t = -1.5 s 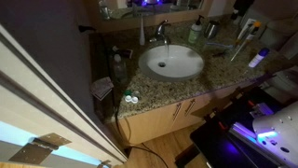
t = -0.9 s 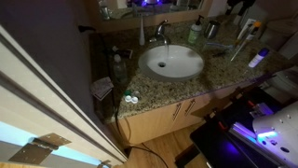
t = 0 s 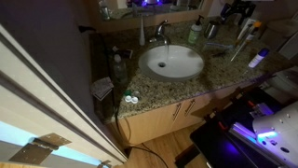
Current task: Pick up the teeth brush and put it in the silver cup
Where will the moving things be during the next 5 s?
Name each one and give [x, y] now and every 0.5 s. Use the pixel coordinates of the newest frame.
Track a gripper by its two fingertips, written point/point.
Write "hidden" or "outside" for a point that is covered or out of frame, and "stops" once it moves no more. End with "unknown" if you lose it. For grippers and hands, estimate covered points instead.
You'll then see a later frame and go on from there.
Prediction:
gripper: [238, 24]/[223, 24] [239, 27]/[223, 26] [244, 28]/[228, 25] [235, 34]/[222, 28] [233, 35]/[222, 29] [229, 40]/[222, 33] [228, 43]/[222, 36] [227, 45]/[221, 38] [226, 47]/[220, 40] [226, 48]/[220, 41] [223, 46]/[220, 42]

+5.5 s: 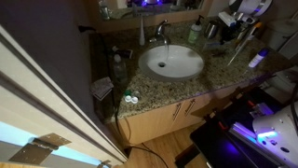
blue toothbrush: [217, 43] [226, 33] [237, 9] [234, 7] [230, 6] [225, 6] [223, 11] [220, 16] [216, 22] [214, 26] [213, 28]
gripper: [222, 44]/[221, 43] [231, 33]/[230, 32] [244, 7]/[243, 6] outside outside outside [233, 1]/outside [231, 3]/[230, 2] [227, 9]/[226, 8] [225, 14]/[223, 13] [225, 20]/[221, 18]

